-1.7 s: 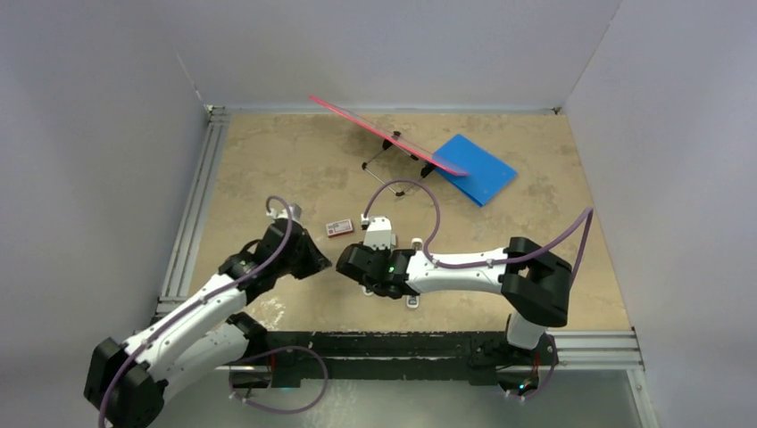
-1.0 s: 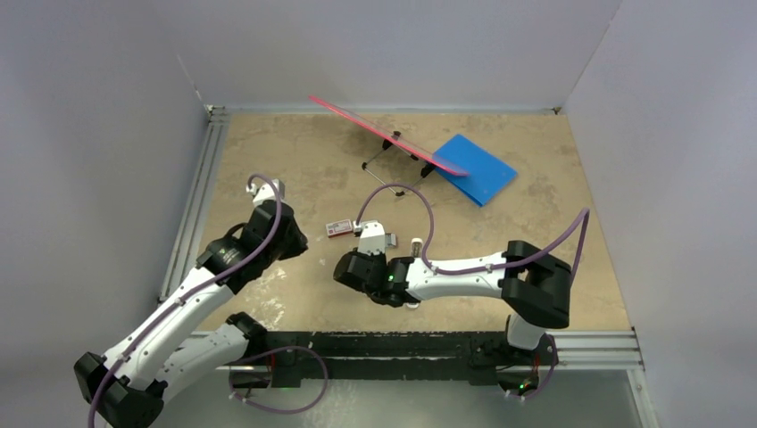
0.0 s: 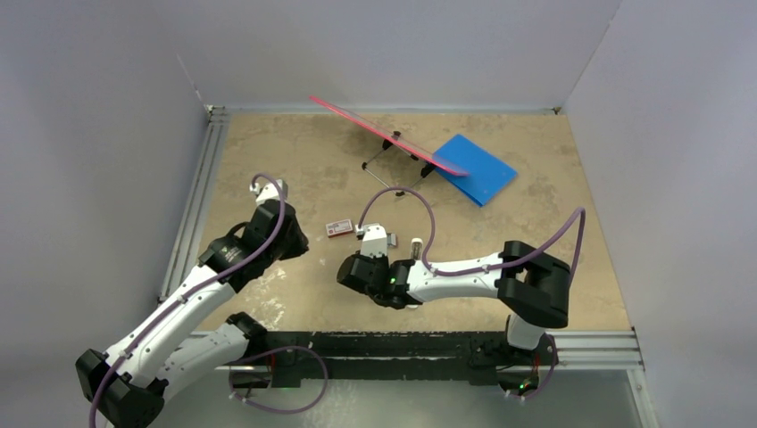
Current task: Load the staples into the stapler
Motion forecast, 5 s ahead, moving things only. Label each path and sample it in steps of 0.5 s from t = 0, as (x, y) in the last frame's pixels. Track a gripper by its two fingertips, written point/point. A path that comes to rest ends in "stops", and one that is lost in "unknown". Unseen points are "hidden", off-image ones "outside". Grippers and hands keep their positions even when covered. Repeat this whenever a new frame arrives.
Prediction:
robot's right gripper: (365, 274)/(368, 273) (365, 275)/(369, 275) (365, 275)/(368, 275) (364, 276)/(367, 275) (365, 277)/(368, 277) (363, 279)/(368, 278) (358, 278)/(367, 276) (363, 257)/(381, 258) (383, 235)/(389, 236) stops

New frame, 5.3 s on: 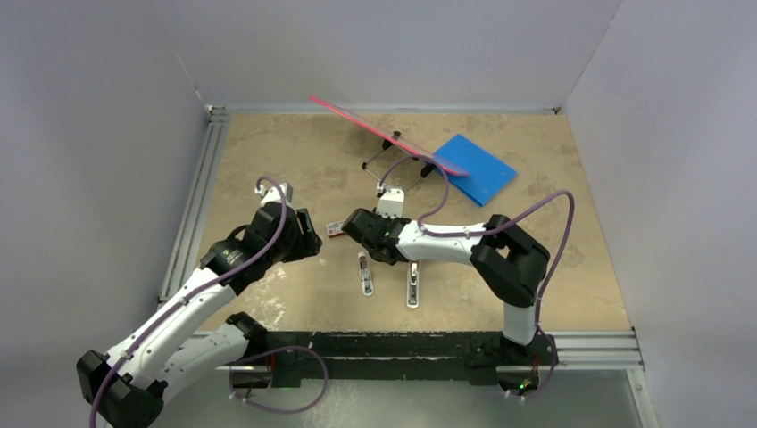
robot's right gripper: (383, 232)/(389, 233) (386, 234)/(393, 235) (387, 236)/(394, 237) (389, 233)/(393, 234) (387, 233)/(395, 234) (389, 239)/(394, 239) (390, 239)/(393, 239) (390, 236)/(392, 236) (383, 248)/(385, 249) (385, 288)/(388, 288) (381, 297)/(393, 297)

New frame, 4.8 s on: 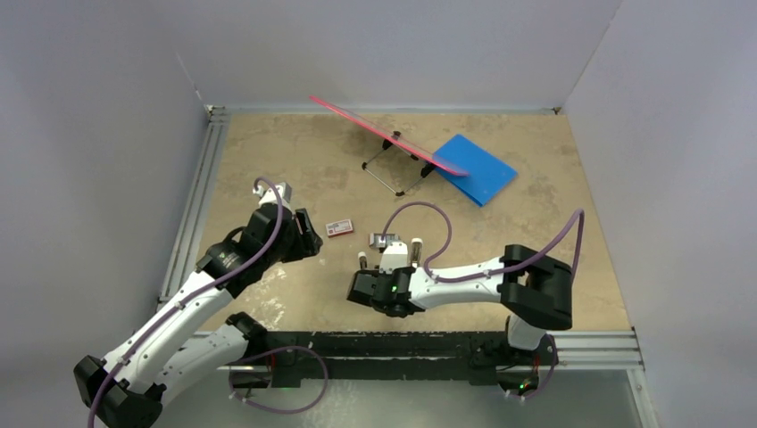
robot's right gripper: (382, 295)/(390, 295) (383, 291)/(392, 291) (384, 289)/(389, 289) (389, 279)/(392, 279) (421, 277)/(424, 278) (414, 274)/(417, 275) stops

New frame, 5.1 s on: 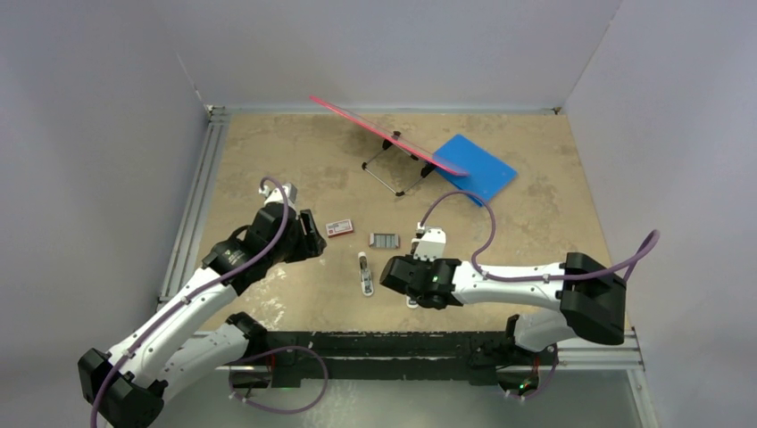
robot's right gripper: (413, 278)/(416, 278) (413, 280)/(416, 280) (412, 281)/(415, 281) (410, 286)/(413, 286) (409, 291)/(414, 291) (409, 289)/(416, 289) (406, 289)/(412, 289) (403, 286)/(408, 286) (404, 289)/(410, 289) stops

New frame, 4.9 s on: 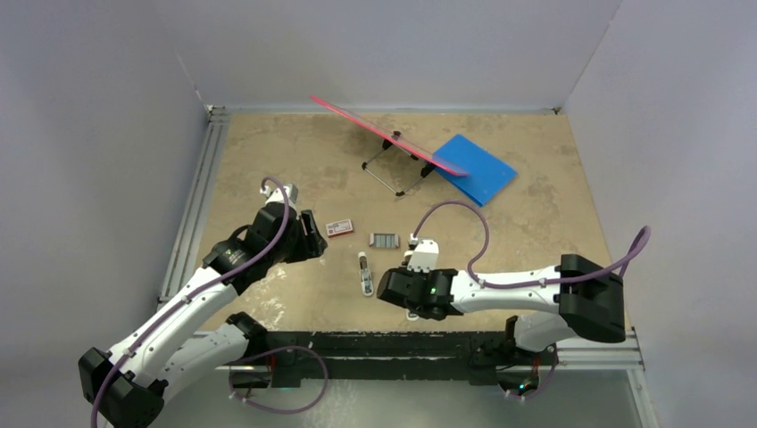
robot's left gripper: (306, 246)/(325, 243) (306, 246)/(325, 243) (306, 246)/(325, 243) (306, 247)/(325, 243) (306, 247)/(325, 243) (307, 247)/(326, 244) (314, 254)/(332, 252) (330, 263)/(346, 262) (354, 281)/(367, 281) (389, 302)/(394, 302) (404, 299)/(407, 299)
robot's right gripper: (403, 292)/(409, 293) (406, 296)/(412, 296) (406, 295)/(412, 296) (410, 296)/(414, 297) (410, 299)/(414, 299) (400, 280)/(423, 283) (393, 259)/(415, 259) (399, 257)/(409, 257) (409, 243)/(419, 244) stops

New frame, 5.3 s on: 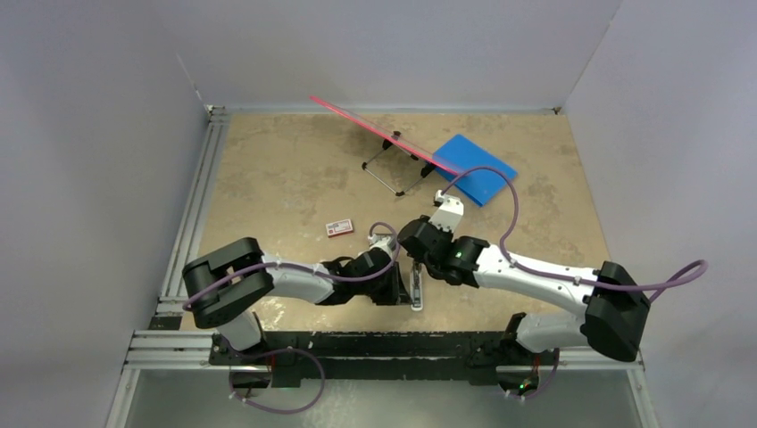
white stapler: (416, 278) (416, 279) (416, 281) (417, 285) (419, 290) (421, 293) stops
robot's left gripper: (409, 301)/(412, 300) (411, 302)/(413, 302) (411, 303)/(413, 302) (412, 302)/(413, 302) (412, 301)/(414, 301) (412, 300)/(415, 300) (413, 300)/(416, 299) (412, 299)/(415, 298) (399, 293)/(403, 293) (366, 271)/(379, 270) (331, 286)/(344, 283)
robot's right gripper: (414, 242)/(424, 244) (412, 245)/(422, 248) (413, 253)/(422, 255) (411, 262)/(421, 263) (417, 295)/(426, 295) (419, 296)/(430, 297) (423, 298)/(431, 299) (424, 303)/(428, 304) (420, 273)/(440, 279) (388, 245)/(414, 248) (350, 237)/(376, 236)

